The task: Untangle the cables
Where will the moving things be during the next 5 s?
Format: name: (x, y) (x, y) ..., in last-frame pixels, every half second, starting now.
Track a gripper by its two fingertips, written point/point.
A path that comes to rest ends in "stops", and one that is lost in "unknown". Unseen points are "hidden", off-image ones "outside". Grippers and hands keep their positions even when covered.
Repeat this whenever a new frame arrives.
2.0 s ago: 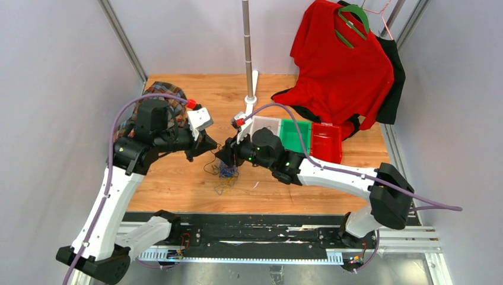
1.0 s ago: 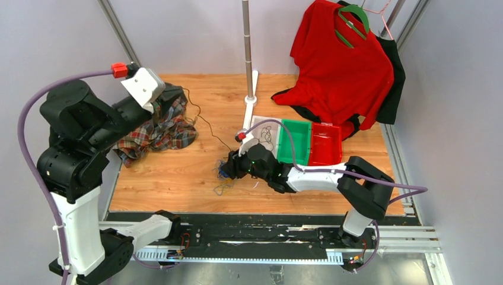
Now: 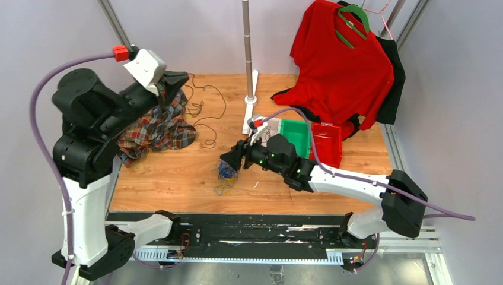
tangled cable bundle: (228, 172) (229, 171) (229, 171) (229, 171) (229, 171) (229, 171) (229, 171) (229, 171) (230, 171) (229, 172) (219, 160)
dark brown cable: (205, 113) (239, 126) (258, 132) (263, 135) stops
dark blue cable: (227, 169) (227, 170) (227, 170) (227, 170) (227, 170) (227, 170) (227, 170) (227, 170) (228, 171) (226, 169) (217, 157)
light blue cable: (227, 169) (227, 170) (227, 170) (227, 170) (227, 170) (227, 170) (227, 170) (227, 170) (229, 171) (228, 172) (217, 160)
yellow cable: (226, 181) (226, 181) (226, 181) (226, 181) (226, 181) (226, 181) (226, 181) (226, 181) (227, 182) (227, 183) (216, 162)
robot's left gripper: (189, 74)/(189, 74) (232, 94)/(232, 94) (254, 99)/(254, 99) (263, 104)/(263, 104) (261, 119)/(261, 119) (261, 125)/(263, 128) (233, 113)/(247, 130) (215, 155)/(222, 170) (223, 161)/(224, 166) (219, 159)/(219, 159) (211, 140)/(211, 140)
robot's right gripper: (221, 155)/(231, 148) (260, 130)/(272, 129) (290, 129)/(301, 130) (291, 130)/(302, 131) (291, 131)/(302, 132) (289, 132)/(300, 133) (287, 133)/(299, 134) (278, 140)/(289, 139) (271, 142)/(280, 141) (264, 143)/(273, 141) (222, 153)/(234, 144)

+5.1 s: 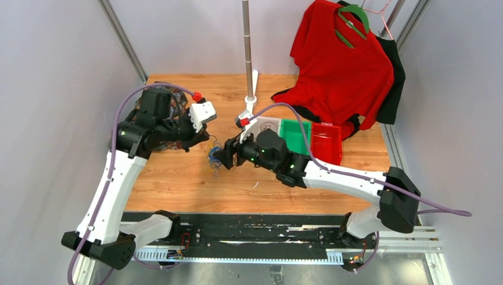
tangled cable bundle: (216, 157) (224, 172) (227, 177) (217, 169) (199, 175) (195, 183) stops
dark blue cable: (215, 154) (210, 146) (203, 126) (161, 85) (111, 58) (139, 64) (195, 114) (241, 138) (281, 138) (293, 142) (293, 145)
light blue cable: (215, 157) (219, 170) (225, 177) (215, 167) (192, 178) (186, 191) stops
yellow cable: (214, 157) (217, 169) (222, 175) (217, 171) (197, 171) (190, 174) (190, 174) (190, 174) (190, 174) hidden (192, 179)
robot's left gripper: (209, 137)/(209, 137) (202, 128)/(202, 128) (182, 91)/(182, 91) (132, 39)/(132, 39) (54, 3)/(54, 3) (98, 18)/(98, 18) (177, 74)/(177, 74) (184, 90)/(184, 91) (204, 142)/(213, 167) (195, 156)/(202, 179) (193, 155)/(200, 178)
robot's right gripper: (214, 152)/(226, 142) (206, 154)/(215, 148) (215, 169)/(224, 162) (213, 166)/(223, 158) (217, 170)/(226, 163) (208, 155)/(222, 142) (204, 136)/(216, 118) (216, 130)/(216, 129) (283, 113)/(283, 113) (305, 119)/(305, 119) (311, 131)/(312, 131)

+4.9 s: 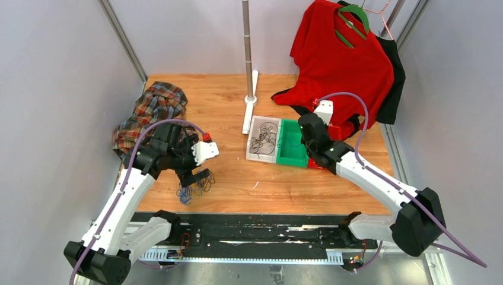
tangled cable bundle: (195, 183) (195, 183) (195, 183) (195, 183) (195, 183) (195, 183) (196, 180) (206, 172) (219, 168) (219, 169) (223, 161)
light blue cable: (186, 191) (186, 191) (186, 191) (186, 191) (186, 191) (186, 191) (189, 187) (203, 176) (217, 167) (216, 165) (219, 150)
yellow cable: (192, 179) (192, 179) (192, 179) (192, 179) (192, 179) (192, 179) (191, 175) (201, 167) (214, 162) (216, 168) (217, 171)
robot's left gripper: (193, 155)/(200, 178) (193, 154)/(200, 178) (193, 152)/(200, 175) (195, 153)/(201, 175) (193, 152)/(199, 174) (194, 163)/(198, 178) (204, 170)/(204, 170) (209, 147)/(209, 147) (211, 140)/(211, 140) (210, 140)/(210, 140) (206, 127)/(206, 127)
robot's right gripper: (311, 130)/(311, 130) (312, 131)/(313, 131) (306, 127)/(307, 127) (302, 133)/(305, 133) (292, 129)/(305, 131) (291, 133)/(304, 135) (279, 136)/(289, 137) (246, 144)/(259, 139) (216, 153)/(228, 141) (209, 145)/(222, 135) (210, 151)/(220, 145)

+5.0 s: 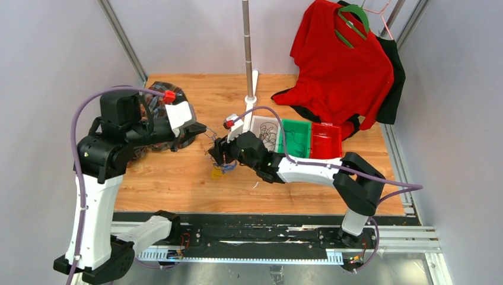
tangled cable bundle: (222, 161) (231, 164) (234, 168) (233, 166) (226, 159) (223, 167) (235, 186) (226, 179) (221, 173) stops
light blue cable: (219, 154) (203, 118) (166, 76) (144, 52) (175, 87) (190, 107) (192, 107) (190, 106) (196, 109) (197, 129) (205, 140)
yellow cable: (216, 172) (224, 164) (226, 163) (225, 171) (216, 177) stops
robot's left gripper: (207, 129)/(207, 129) (187, 94)/(187, 94) (133, 32)/(133, 32) outside (162, 60)/(162, 60) (172, 80)/(172, 80) (172, 80)/(172, 80) (172, 82)/(172, 82) (172, 84)/(172, 84) (185, 104)/(185, 104) (193, 115)/(193, 115)
robot's right gripper: (209, 151)/(220, 144) (224, 169)/(234, 163) (230, 171)/(233, 169) (232, 171)/(233, 170) (204, 153)/(218, 141) (205, 161)/(219, 148) (224, 196)/(238, 187) (214, 185)/(229, 174) (214, 180)/(229, 167) (217, 141)/(232, 121) (203, 131)/(207, 123)

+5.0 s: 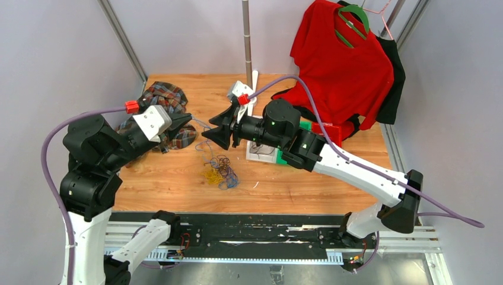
light blue cable: (204, 140) (261, 120) (290, 125) (295, 139) (295, 144) (295, 145) hidden hidden hidden (295, 145) (295, 145)
yellow cable: (212, 176) (212, 176) (212, 176) (212, 176) (212, 176) (212, 176) (212, 176) (211, 172) (207, 161) (214, 155) (209, 141)
robot's left gripper: (193, 115)/(193, 115) (185, 111)/(204, 136) (190, 128)/(205, 151) (189, 126)/(205, 150) (194, 131)/(207, 154) (211, 149)/(216, 165) (205, 144)/(208, 160) (202, 145)/(204, 155) (201, 135)/(201, 135) (203, 124)/(203, 124) (201, 123)/(201, 123)
robot's right gripper: (203, 132)/(208, 122) (245, 109)/(245, 109) (299, 112)/(300, 112) (298, 131)/(301, 130) (296, 128)/(307, 128) (279, 138)/(291, 137) (266, 138)/(276, 135) (263, 138)/(270, 135) (255, 135)/(260, 132) (213, 138)/(225, 126) (208, 134)/(214, 129)

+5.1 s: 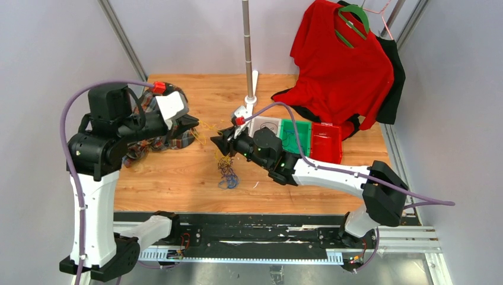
yellow cable: (207, 137) (186, 105) (171, 76) (180, 90) (199, 129) (193, 146) (175, 175) (172, 183) (173, 182) (174, 172) (171, 163)
robot's left gripper: (199, 122)/(199, 122) (186, 101)/(186, 101) (141, 46)/(141, 46) (178, 90)/(178, 90) (195, 119)/(195, 119) (197, 119)/(203, 133) (191, 118)/(205, 145) (176, 152)/(186, 172) (176, 165)/(182, 181) (184, 171)/(184, 172) (184, 141)/(184, 141)
robot's right gripper: (211, 137)/(217, 132) (219, 154)/(224, 151) (226, 167)/(233, 163) (215, 136)/(230, 122) (208, 131)/(220, 113) (210, 123)/(210, 123) (289, 101)/(290, 101) (274, 112)/(284, 108) (266, 118)/(274, 114) (262, 120)/(267, 118) (228, 129)/(238, 120)

